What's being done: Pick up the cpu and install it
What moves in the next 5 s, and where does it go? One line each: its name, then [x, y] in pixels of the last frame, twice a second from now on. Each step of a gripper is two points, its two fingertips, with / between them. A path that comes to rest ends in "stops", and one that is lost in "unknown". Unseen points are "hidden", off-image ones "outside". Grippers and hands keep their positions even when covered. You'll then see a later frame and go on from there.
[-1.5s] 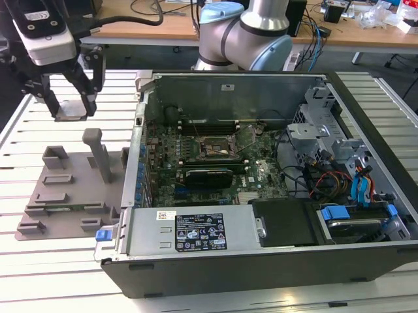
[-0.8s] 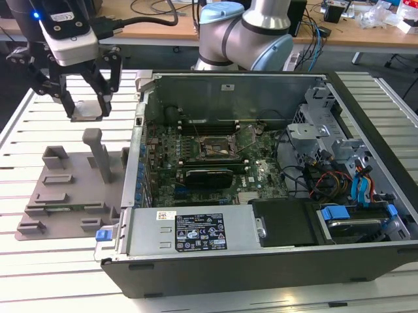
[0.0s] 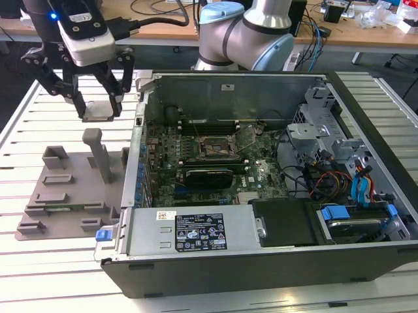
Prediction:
silver square CPU chip: [98, 112] [106, 112] [114, 112] [122, 112] [131, 112] [141, 113] [152, 113] [158, 114] [167, 115] [177, 116] [184, 117]
gripper: [117, 115]/[88, 117] [127, 116]/[98, 117] [134, 116]/[105, 117] [140, 116]/[112, 118] [148, 117]/[120, 118] [158, 117]/[130, 118] [169, 118]/[141, 119] [175, 118]/[147, 119] [183, 118]/[155, 120] [191, 119]/[163, 120] [198, 120]/[170, 121]

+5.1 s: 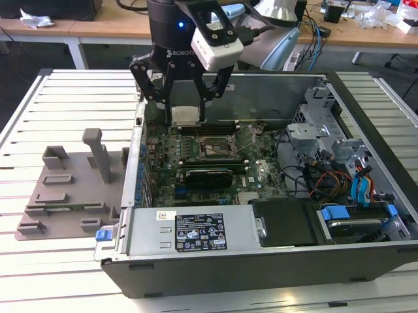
silver square CPU chip: [185, 117] [191, 118] [197, 119] [206, 120] [212, 122] [216, 126] [218, 127] [219, 126] [219, 124] [219, 125] [219, 127]
gripper: [199, 120]/[172, 121] [204, 120]/[177, 122] [211, 121]/[183, 123] [219, 123]/[192, 124] [226, 125]/[199, 127] [228, 129]/[202, 131] [232, 131]/[206, 132] [231, 127]/[205, 128] [231, 127]/[206, 128] [232, 129]/[207, 130] [232, 130]/[207, 132]

